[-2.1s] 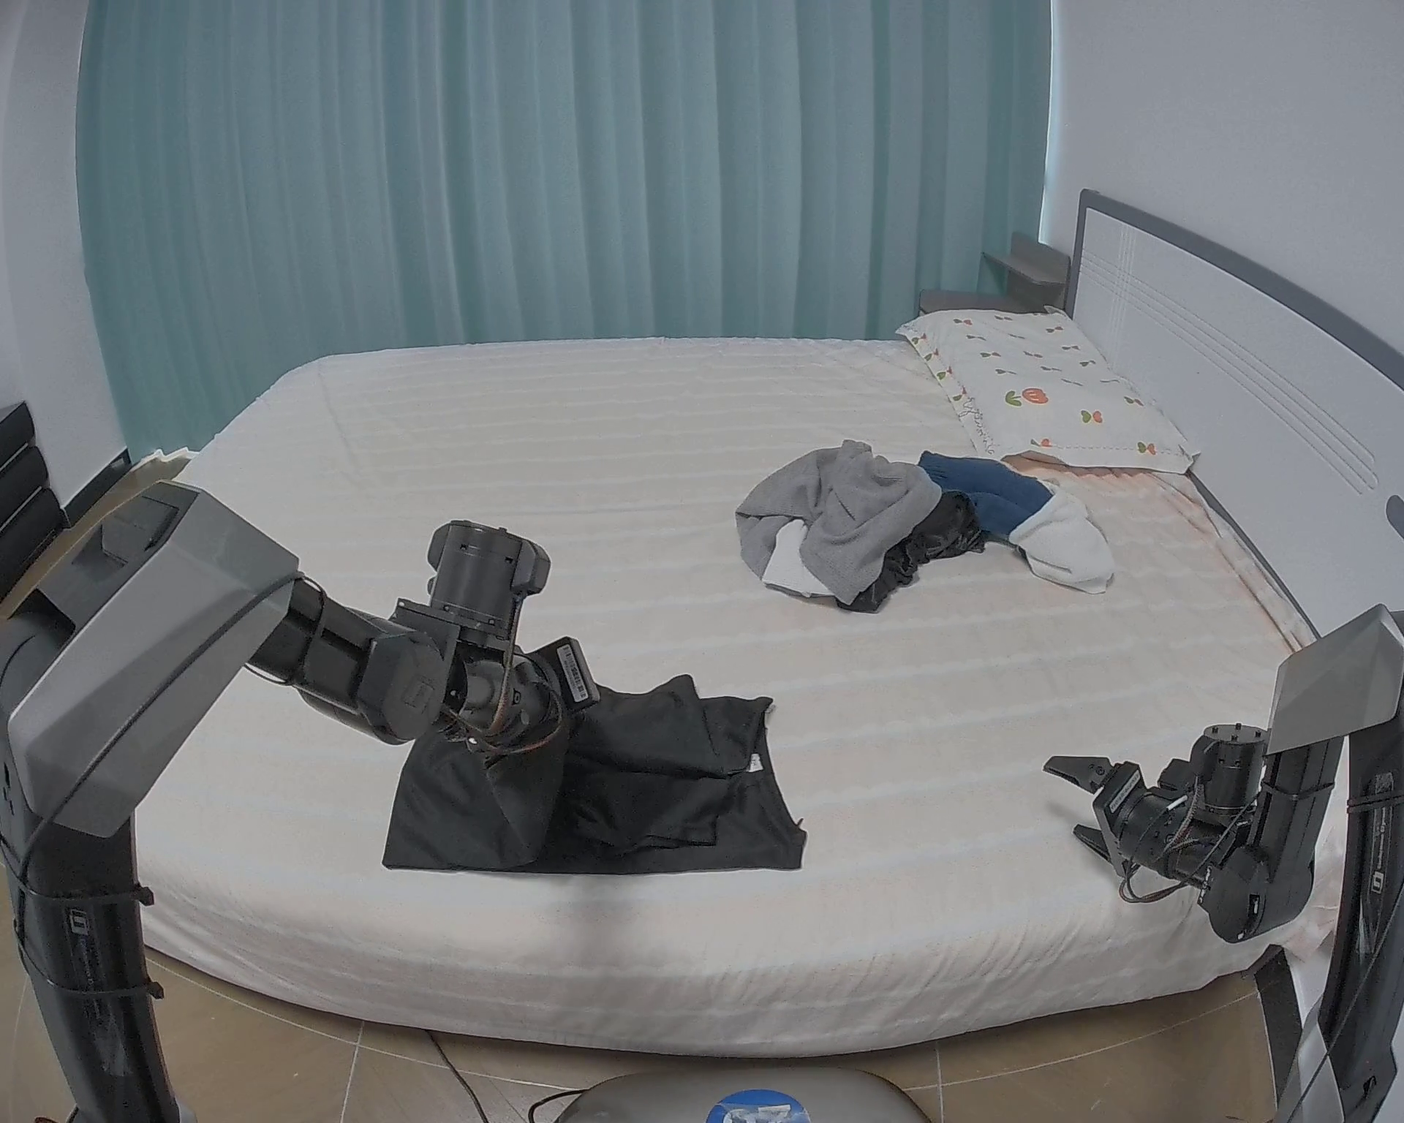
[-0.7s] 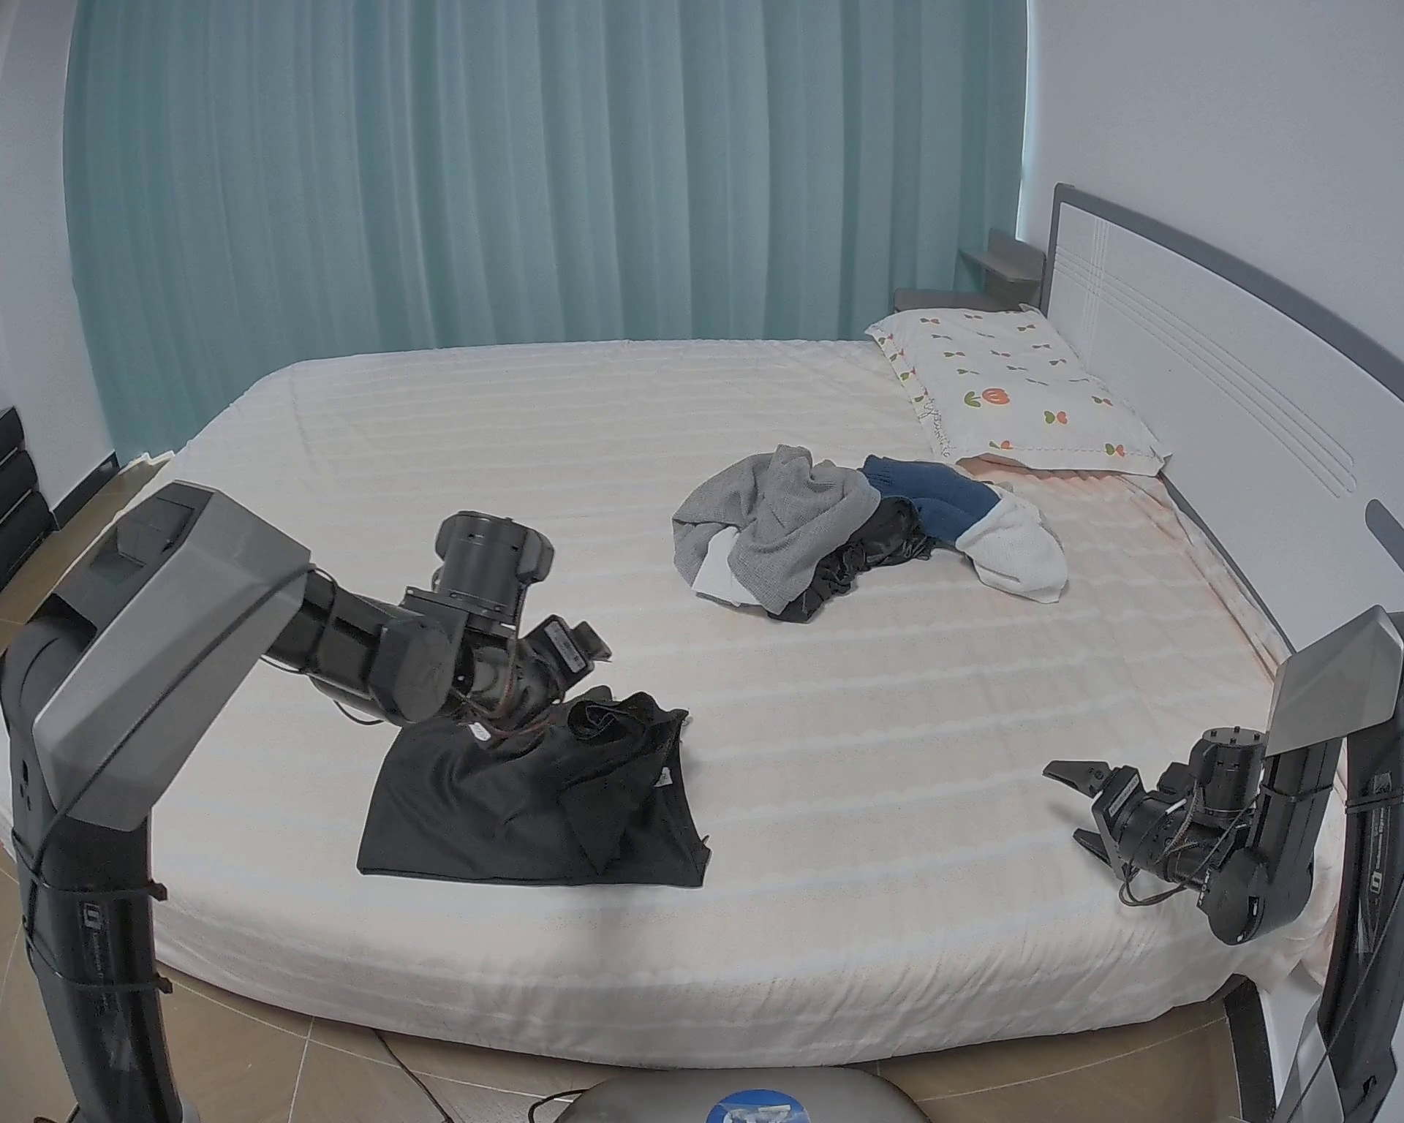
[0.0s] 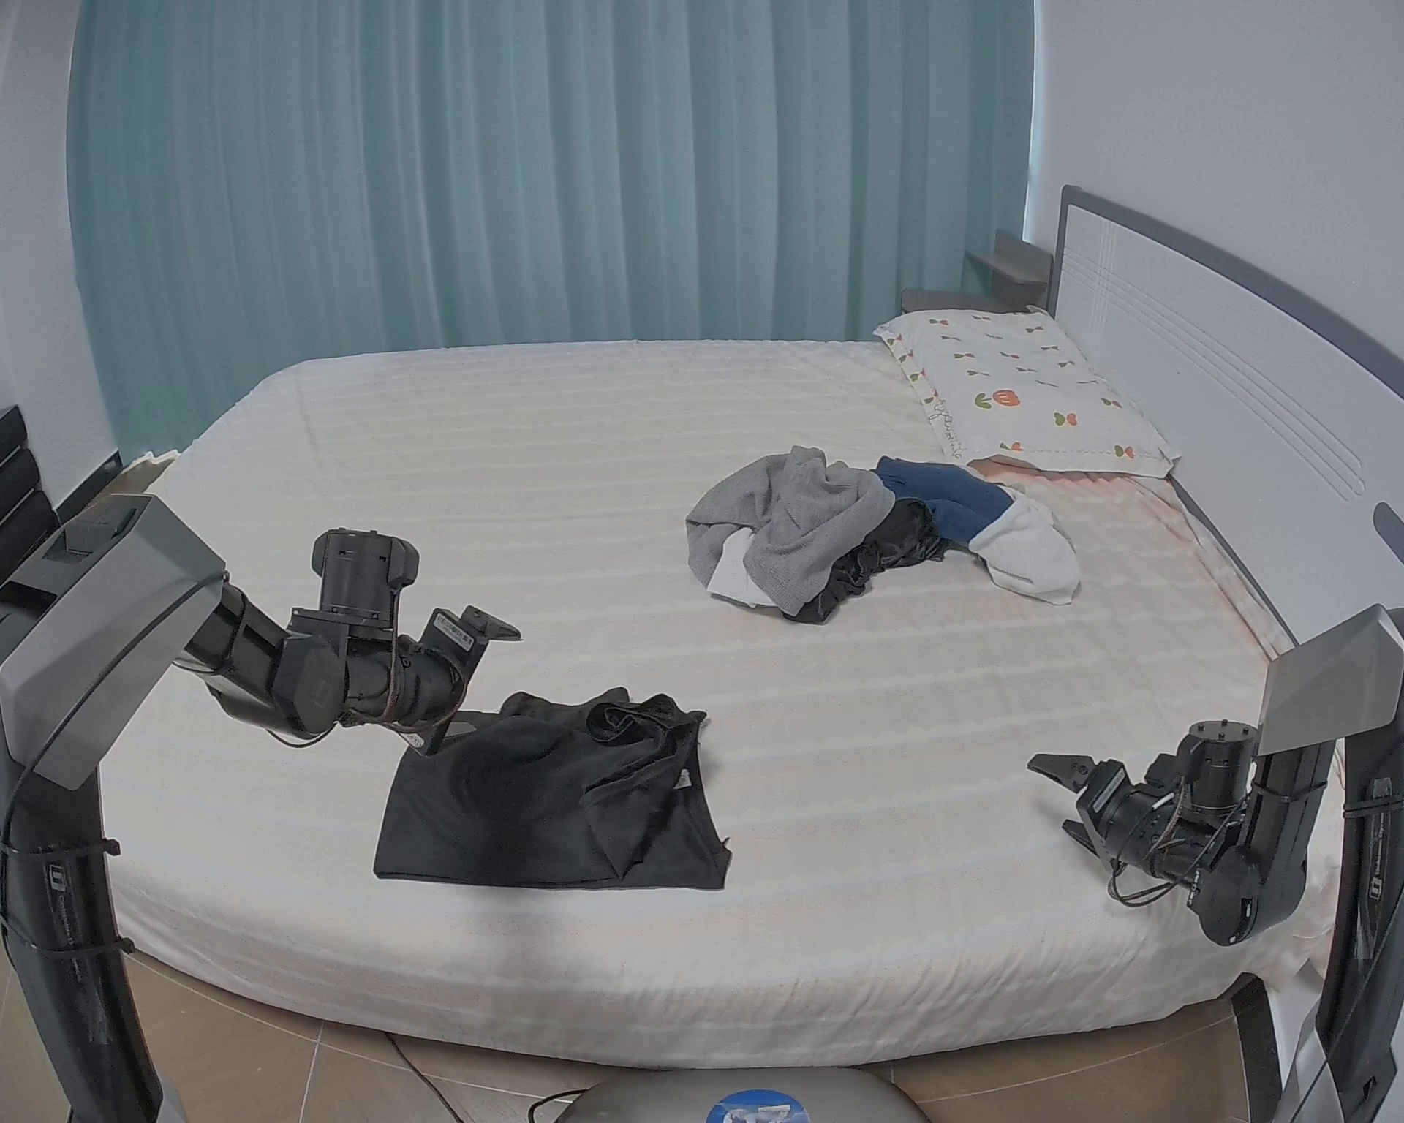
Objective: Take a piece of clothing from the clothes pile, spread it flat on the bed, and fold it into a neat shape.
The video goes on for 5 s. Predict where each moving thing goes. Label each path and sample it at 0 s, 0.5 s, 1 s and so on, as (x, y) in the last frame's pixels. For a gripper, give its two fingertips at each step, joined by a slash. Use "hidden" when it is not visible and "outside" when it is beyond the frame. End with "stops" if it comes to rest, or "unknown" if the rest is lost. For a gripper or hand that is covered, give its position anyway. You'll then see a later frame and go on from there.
black shirt: (557, 796) (645, 801) (750, 803) (801, 805) (803, 804) (805, 803) (806, 807) (807, 816) (809, 830) stops
robot's left gripper: (462, 729)/(505, 640) (462, 745)/(502, 662) (462, 758)/(502, 674) stops
robot's right gripper: (1028, 756)/(1062, 816) (914, 768)/(984, 813) (835, 754)/(921, 782) (827, 767)/(920, 785) (891, 795)/(983, 809) (937, 808)/(1023, 823) (989, 813)/(1071, 829) (954, 682)/(1022, 722) (892, 669)/(957, 719) (876, 675)/(939, 723) (926, 698)/(929, 701)

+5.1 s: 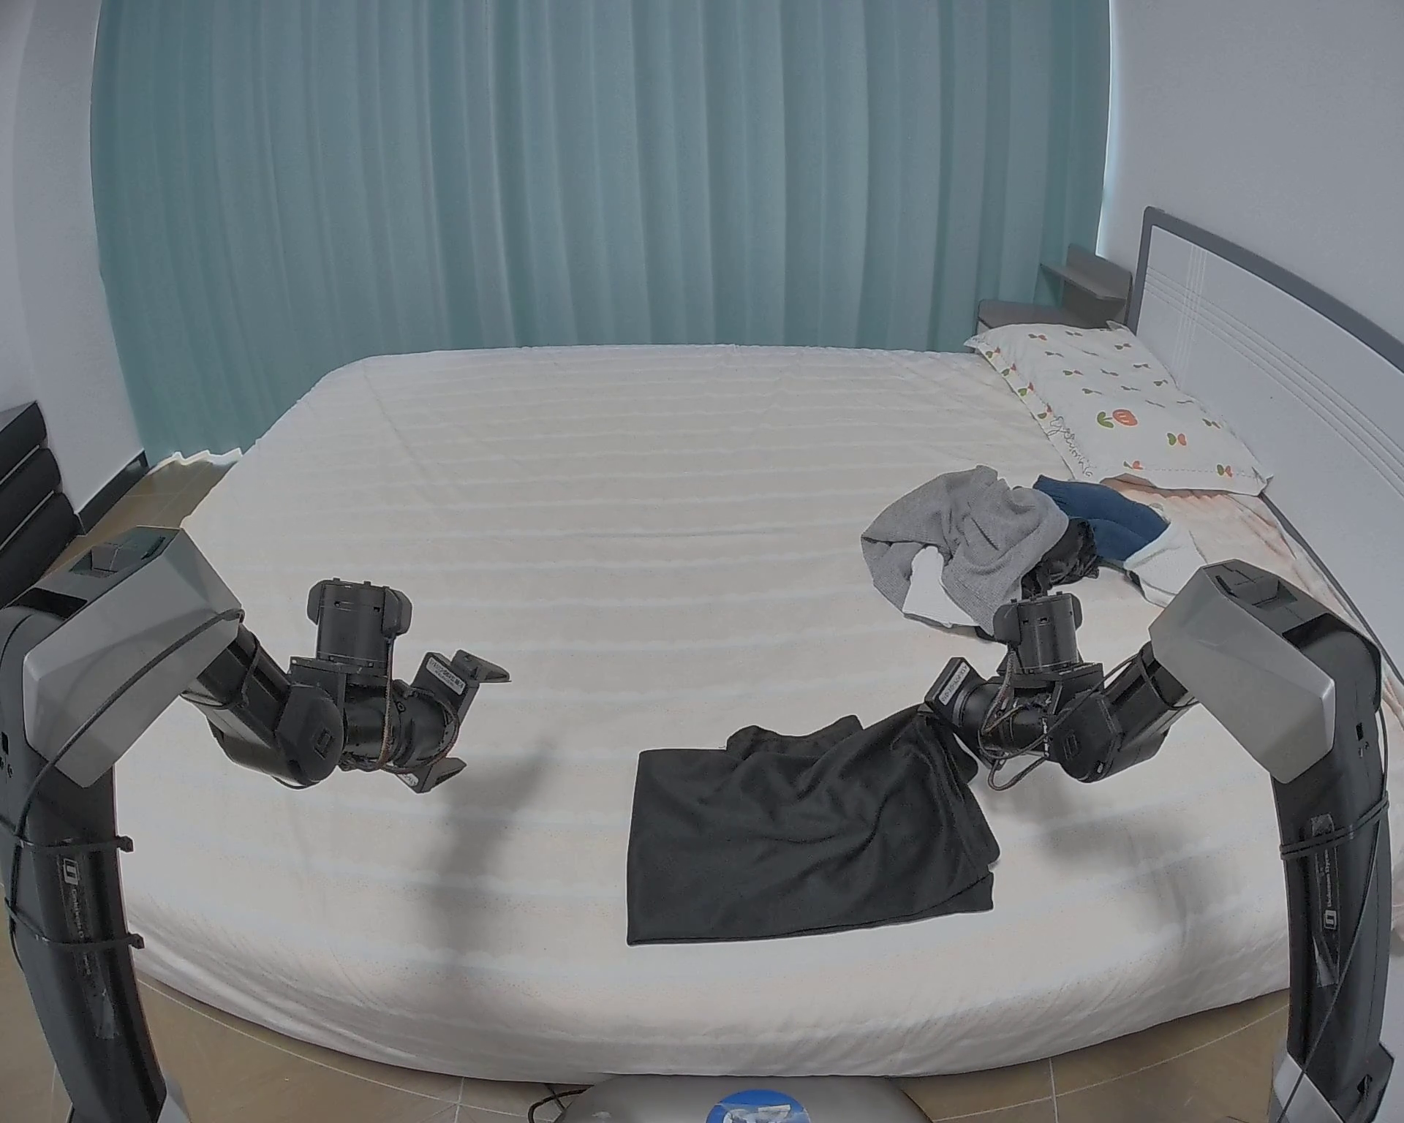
robot's right gripper: (929, 701)/(932, 704) (952, 710)/(954, 713) (937, 696)/(991, 752) (956, 782)/(1015, 823) (982, 834)/(986, 836) (1005, 858)/(1009, 860) (981, 837)/(1035, 862) (965, 701)/(1014, 752) (934, 691)/(985, 740) (968, 711)/(970, 713) (979, 707)/(982, 710)

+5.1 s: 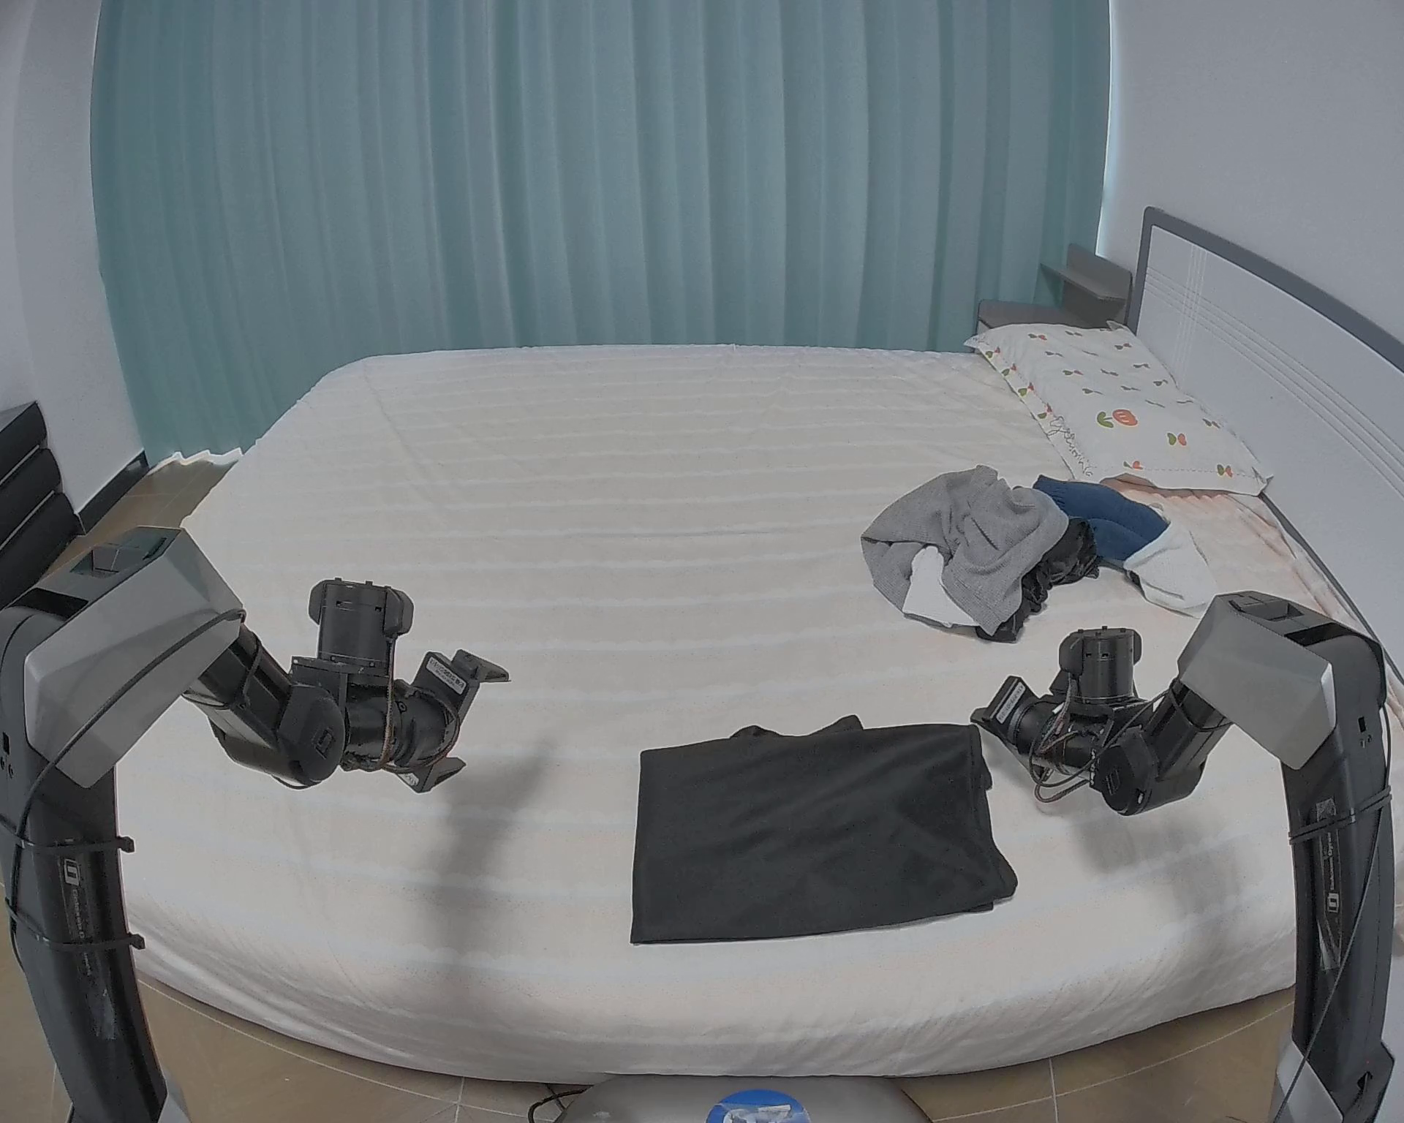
black shirt: (816, 833) (816, 829) (816, 806) (790, 801) (733, 805) (706, 808) stops
robot's left gripper: (463, 763)/(505, 680) (468, 767)/(511, 684) (489, 767)/(534, 684) (515, 761)/(561, 677) (512, 771)/(567, 697) (502, 809)/(575, 761) (517, 814)/(595, 773) (541, 810)/(586, 783) (560, 799)/(566, 796) (558, 790)/(564, 786) (550, 786)/(556, 782)
robot's right gripper: (976, 703)/(985, 714) (987, 703)/(1029, 767) (1023, 698)/(1050, 771) (1019, 709)/(1045, 780) stops

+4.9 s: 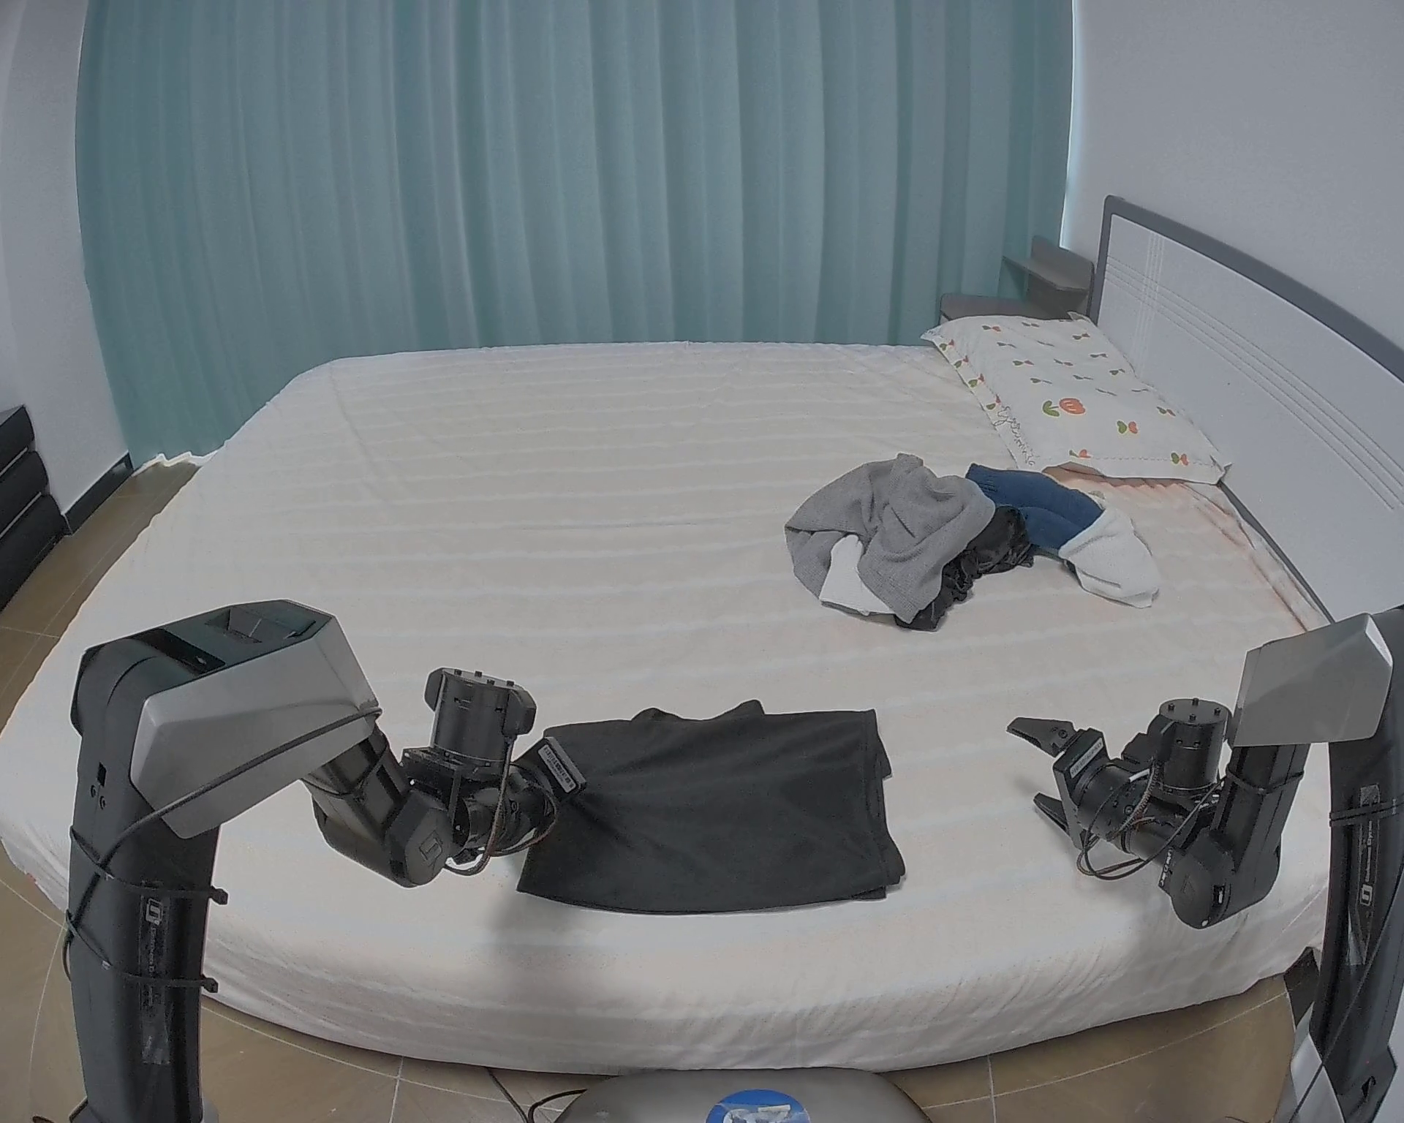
robot's left gripper: (554, 788)/(559, 783) (543, 788)/(549, 784) (542, 790)/(548, 785) (541, 799)/(547, 795) (543, 805)/(549, 800) (506, 845)/(577, 786) (492, 832)/(560, 767) (470, 810)/(540, 745) (378, 715)/(458, 645) (195, 644)/(287, 590) (13, 739)/(96, 729)
robot's right gripper: (1017, 717)/(1040, 788) (998, 720)/(1024, 791) (969, 730)/(999, 800) (958, 737)/(990, 806) (946, 747)/(982, 812) (931, 763)/(972, 827) (928, 771)/(973, 830) (922, 788)/(983, 831) (987, 768)/(1064, 785) (1153, 781)/(1231, 764) (1293, 862)/(1361, 823)

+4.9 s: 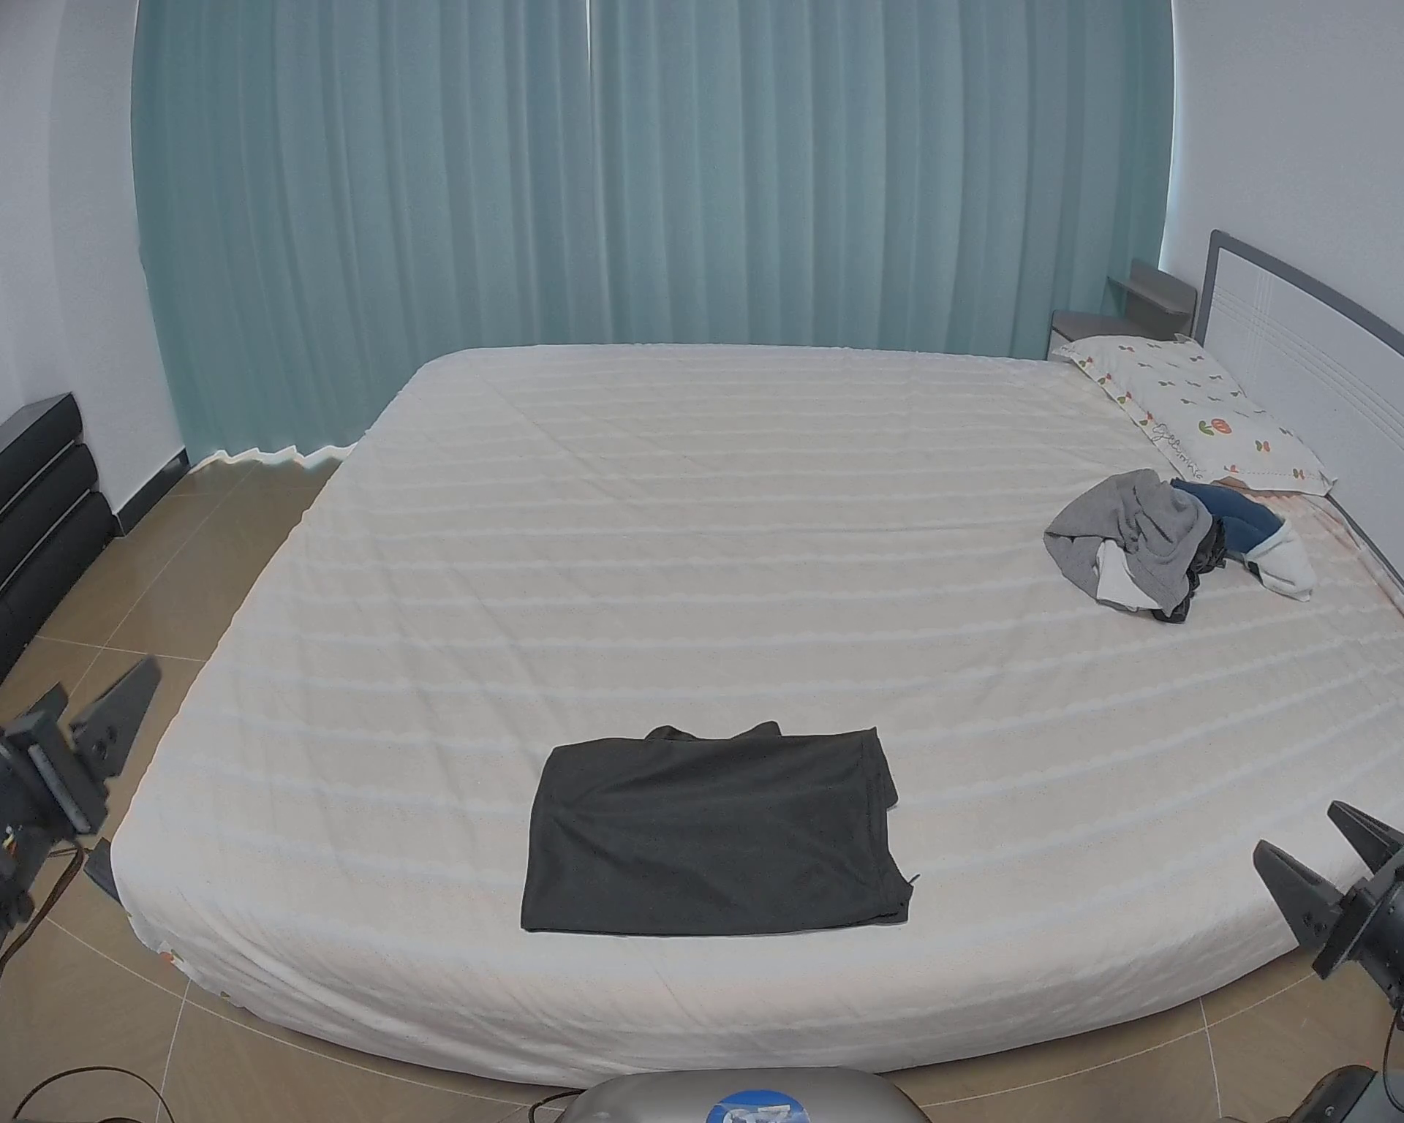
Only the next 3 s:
robot's left gripper: (45, 714)/(133, 694) outside outside outside (7, 905)/(96, 936) (56, 920)/(159, 982) (45, 921)/(133, 959)
robot's right gripper: (1278, 843)/(1346, 808) (1317, 934)/(1390, 874) (1382, 906)/outside (1335, 957)/outside (1317, 947)/(1398, 882) (1311, 952)/(1388, 895) (1310, 953)/(1388, 895)

